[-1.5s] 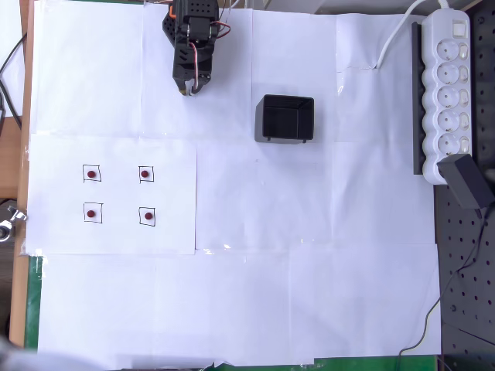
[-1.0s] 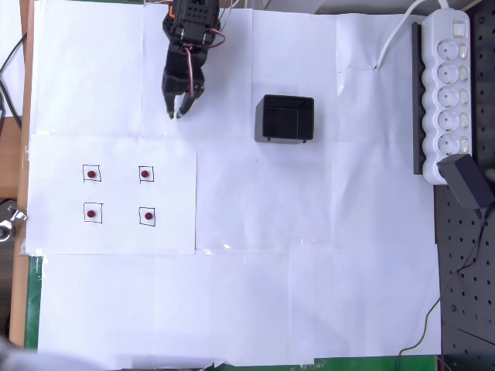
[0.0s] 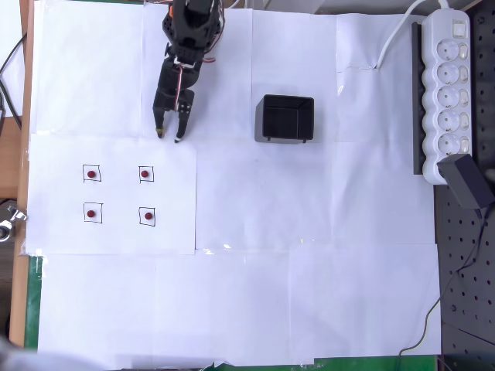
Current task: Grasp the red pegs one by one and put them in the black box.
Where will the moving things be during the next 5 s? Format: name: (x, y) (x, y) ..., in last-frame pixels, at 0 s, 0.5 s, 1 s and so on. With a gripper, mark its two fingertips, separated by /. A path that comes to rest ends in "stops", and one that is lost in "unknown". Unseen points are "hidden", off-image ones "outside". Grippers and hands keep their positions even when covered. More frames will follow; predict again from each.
red peg: (145, 174) (145, 174) (145, 174) (144, 174) hidden hidden hidden (268, 136) stops
black gripper: (160, 138)/(176, 142) (149, 154)/(166, 159) (138, 171)/(155, 176) (138, 174)/(149, 177) (175, 162)/(184, 164) (236, 142)/(244, 142) (283, 127)/(294, 126) (274, 131)/(296, 127) (180, 162)/(201, 163) (148, 188)/(168, 193) (142, 209)/(160, 214)

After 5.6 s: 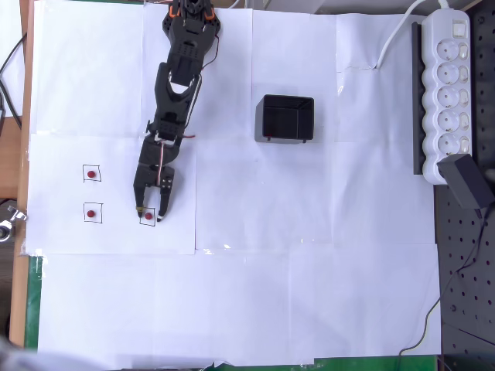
red peg: (148, 216) (150, 214) (193, 181) (269, 125) hidden hidden (268, 128) stops
black gripper: (140, 216)/(159, 221) (144, 215)/(156, 218) (189, 182)/(198, 182) (265, 126)/(274, 124) (271, 118)/(285, 116) (213, 132)/(232, 133) (120, 151)/(143, 160) (102, 156)/(123, 168) (87, 161)/(107, 175) (85, 166)/(102, 180) (87, 171)/(105, 184)

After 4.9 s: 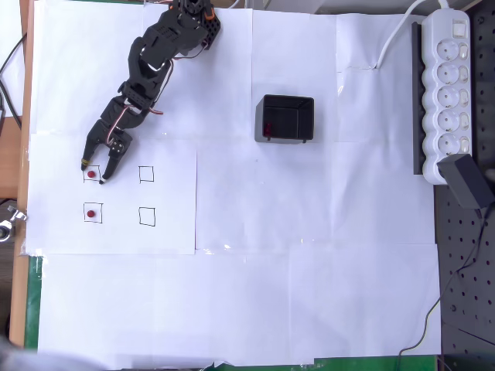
red peg: (91, 174) (113, 178) (134, 182) (155, 186) hidden hidden hidden (274, 129) stops
black gripper: (83, 170)/(101, 183) (105, 175)/(120, 185) (128, 181)/(140, 186) (150, 186)/(160, 188) (228, 146)/(239, 145) (252, 128)/(265, 128) (193, 145)/(209, 149) (134, 162)/(153, 170) (104, 180)/(123, 189) (93, 198)/(111, 208) (86, 209)/(103, 219)

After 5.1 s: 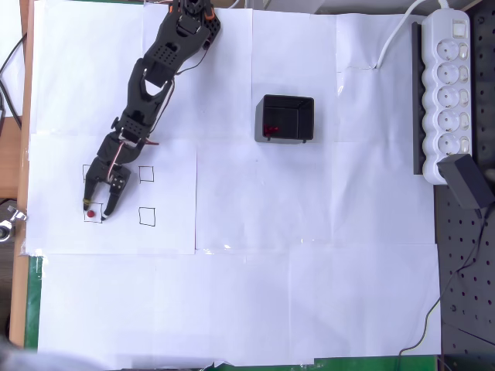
red peg: (90, 213) (92, 214) (146, 189) (213, 157) (280, 125) hidden hidden hidden (270, 121) stops
black gripper: (85, 210)/(102, 220) (87, 213)/(101, 222) (141, 189)/(154, 195) (207, 158)/(220, 160) (274, 127)/(285, 125) (271, 117)/(287, 114) (256, 126)/(279, 121) (232, 131)/(257, 125) (184, 113)/(191, 113) (185, 101)/(192, 100) (186, 95)/(193, 94)

